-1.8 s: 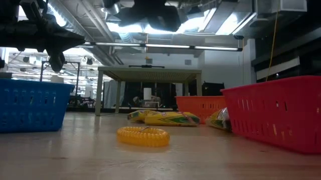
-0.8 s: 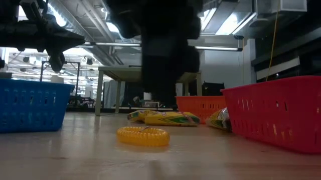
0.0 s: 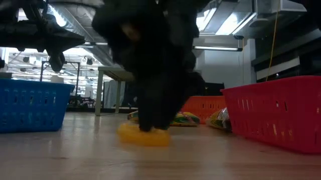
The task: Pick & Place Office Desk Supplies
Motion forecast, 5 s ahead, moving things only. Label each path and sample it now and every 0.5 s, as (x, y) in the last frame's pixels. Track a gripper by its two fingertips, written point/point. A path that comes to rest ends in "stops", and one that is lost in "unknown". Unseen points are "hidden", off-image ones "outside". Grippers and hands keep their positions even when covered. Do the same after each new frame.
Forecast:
yellow spiral coil ring: (144, 135) (125, 137) (165, 136) (150, 73) (138, 22) hidden (292, 63) (290, 75) (288, 87) (284, 100) (279, 113)
robot's left gripper: (85, 43)/(84, 41) (85, 43)/(84, 41) (85, 43)/(84, 41) (85, 43)/(84, 41) (85, 43)/(84, 41) (85, 43)/(84, 41) (85, 43)/(84, 41) (85, 43)/(84, 41) (85, 43)/(84, 41) (85, 43)/(84, 41) (87, 37)/(87, 34)
robot's right gripper: (143, 130)/(157, 133) (143, 141)/(157, 143) (164, 142)/(165, 142) (114, 83)/(115, 83) (158, 11)/(158, 11) outside (276, 62)/(276, 62) (289, 66)/(289, 66) (287, 84)/(287, 84) (288, 80)/(291, 87) (216, 3)/(225, 26)

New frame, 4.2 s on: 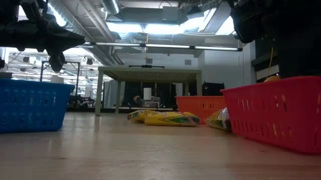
yellow spiral coil ring: (287, 92) (282, 105) (278, 116) stops
yellow crayon box: (144, 116) (144, 116) (144, 116) (144, 116) (144, 116) (144, 116) (144, 116) (144, 116) (145, 116) (151, 113) (172, 98)
orange plastic basket: (206, 109) (206, 109) (206, 109) (206, 109) (206, 109) (206, 109) (206, 109) (206, 109) (210, 109) (211, 109) (218, 107)
robot's left gripper: (85, 43)/(84, 41) (85, 43)/(84, 40) (88, 40)/(88, 38) (87, 29)/(87, 27) (91, 25)/(90, 22) (122, 38)/(126, 27) (144, 73)/(156, 71) (159, 87)/(177, 82) (149, 111)/(169, 109) (144, 126)/(163, 126) (177, 97)/(180, 95)
robot's right gripper: (284, 82)/(285, 85) (287, 66)/(293, 79) outside/(193, 9) outside outside outside outside outside outside outside outside

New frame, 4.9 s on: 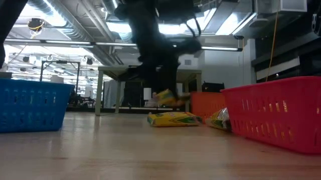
robot's left gripper: (169, 107)/(172, 106) (188, 72)/(191, 69) (215, 71)/(220, 66) (217, 69)/(229, 52) (182, 72)/(195, 58) (165, 115)/(177, 112) (167, 123)/(180, 119) (170, 122)/(175, 120) (186, 65)/(190, 60) (221, 58)/(224, 54) (223, 69)/(233, 54)

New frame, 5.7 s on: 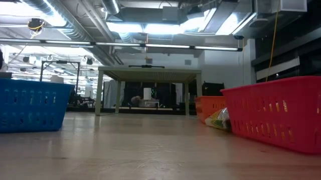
plastic-wrapped yellow crayon box: (222, 120) (222, 120) (222, 120) (222, 120) (222, 120) (222, 120) (217, 119) (212, 118) (206, 112) (195, 83) (183, 54)
robot's right gripper: outside outside outside/(156, 9) (175, 27)/(193, 32) (203, 76)/(229, 76) (206, 115)/(232, 113) (197, 119)/(215, 118) (197, 134)/(218, 132) (200, 133)/(208, 132) (146, 88)/(153, 90) (177, 58)/(182, 58)

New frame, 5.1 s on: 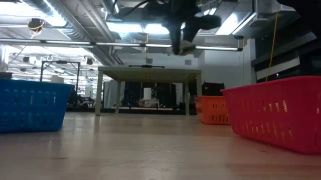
plastic-wrapped yellow crayon box: (181, 48) (218, 68) (222, 80) hidden hidden hidden hidden hidden hidden hidden hidden
robot's left gripper: outside outside outside outside outside (61, 5)/outside (53, 53)/(53, 40) (32, 18)/outside outside/(26, 19) (2, 17)/outside outside/(4, 28)
robot's right gripper: (176, 55)/(182, 56) (213, 75)/(218, 74) (217, 86)/(223, 86) (213, 93)/(227, 93) (199, 78)/(215, 81) (174, 6)/(188, 16) (178, 3)/(190, 13) (181, 4)/(190, 13) (179, 5)/(188, 14) (178, 5)/(186, 13) (177, 9)/(187, 17)

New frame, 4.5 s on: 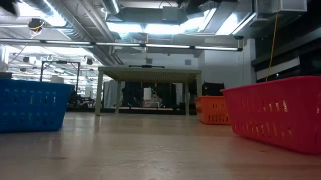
robot's left gripper: (2, 17)/outside outside/(4, 28) (13, 28)/(49, 12) (38, 45)/(78, 29) (30, 50)/(70, 41) (13, 25)/(44, 18) outside/(13, 52) outside/(13, 77) outside outside/(15, 121) outside/(14, 98)
robot's right gripper: (178, 5)/(186, 13) (177, 9)/(187, 17) (177, 14)/(184, 22) (177, 14)/(181, 22) (175, 15)/(179, 23) (175, 18)/(180, 26) stops

